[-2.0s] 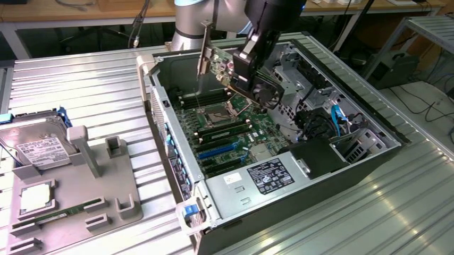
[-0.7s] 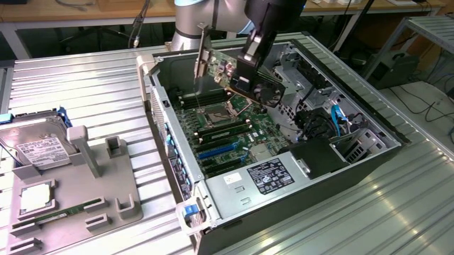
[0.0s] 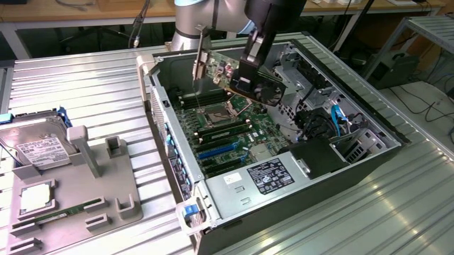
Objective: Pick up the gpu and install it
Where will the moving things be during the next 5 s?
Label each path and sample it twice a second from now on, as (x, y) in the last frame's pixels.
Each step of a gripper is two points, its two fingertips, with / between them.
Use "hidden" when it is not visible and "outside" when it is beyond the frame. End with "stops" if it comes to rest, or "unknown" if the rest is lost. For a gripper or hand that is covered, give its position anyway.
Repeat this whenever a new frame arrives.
gripper: (246, 83)/(244, 89) (246, 83)/(244, 89) (246, 83)/(244, 89) (245, 83)/(244, 90) (245, 83)/(244, 90) (245, 83)/(245, 90) (244, 83)/(245, 90) (244, 84)/(245, 91) (245, 84)/(247, 91) (249, 84)/(250, 91) (252, 84)/(253, 91)

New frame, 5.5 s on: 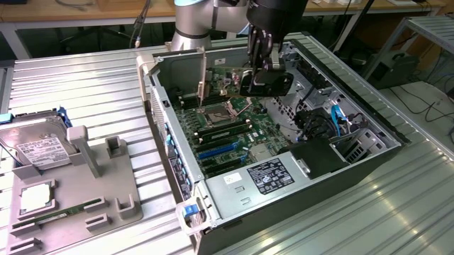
graphics card with black cooler: (246, 81) (245, 82) (244, 82) (243, 83) (243, 84) (242, 86) (241, 88) (240, 89) stops
gripper: (252, 84)/(254, 91) (251, 83)/(253, 90) (250, 83)/(253, 90) (248, 83)/(252, 90) (246, 83)/(252, 90) (246, 87)/(251, 94) (246, 88)/(250, 95) stops

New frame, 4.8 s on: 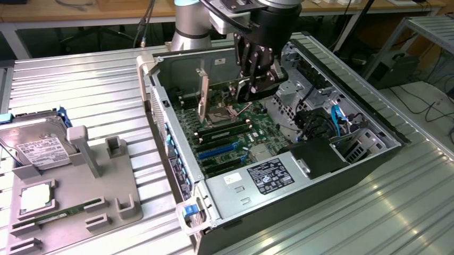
graphics card with black cooler: (240, 91) (240, 93) (240, 94) (239, 95) (239, 96) (239, 97) (238, 98) (238, 99) (238, 100) (237, 102) (235, 105)
gripper: (245, 91)/(250, 97) (245, 91)/(249, 98) (245, 92)/(249, 99) (244, 93)/(249, 100) (244, 94)/(249, 101) (244, 95)/(248, 101) (244, 95)/(248, 102) (244, 96)/(248, 103) (243, 97)/(248, 104) (242, 100)/(246, 106) (241, 104)/(245, 111)

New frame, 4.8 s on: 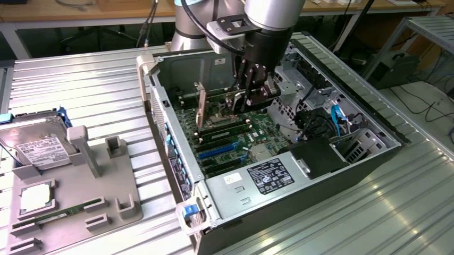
graphics card with black cooler: (236, 104) (234, 107) (233, 111) (230, 114) (228, 117) (227, 120) (225, 122) (224, 125) (223, 127) (223, 129) (222, 131)
gripper: (241, 102)/(246, 109) (240, 106)/(244, 112) (238, 108)/(242, 115) (235, 112)/(239, 119) (233, 114)/(236, 121) (231, 116)/(235, 123) (229, 118)/(232, 125) (228, 121)/(232, 127) (227, 124)/(231, 130) (227, 127)/(231, 133) (226, 130)/(230, 136)

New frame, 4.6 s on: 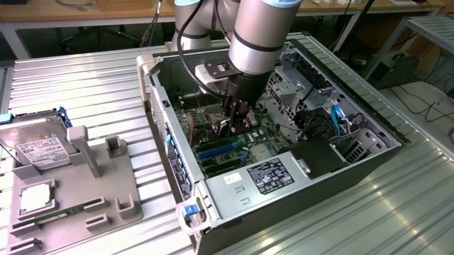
graphics card with black cooler: (223, 129) (222, 131) (222, 134) (221, 135) (221, 136) (220, 137) (220, 138) stops
gripper: (227, 127)/(231, 134) (226, 130)/(230, 136) (225, 133)/(229, 139) (224, 135)/(228, 142) (224, 135)/(228, 142) (224, 137)/(228, 143) (224, 138)/(227, 144) (223, 138)/(227, 145) stops

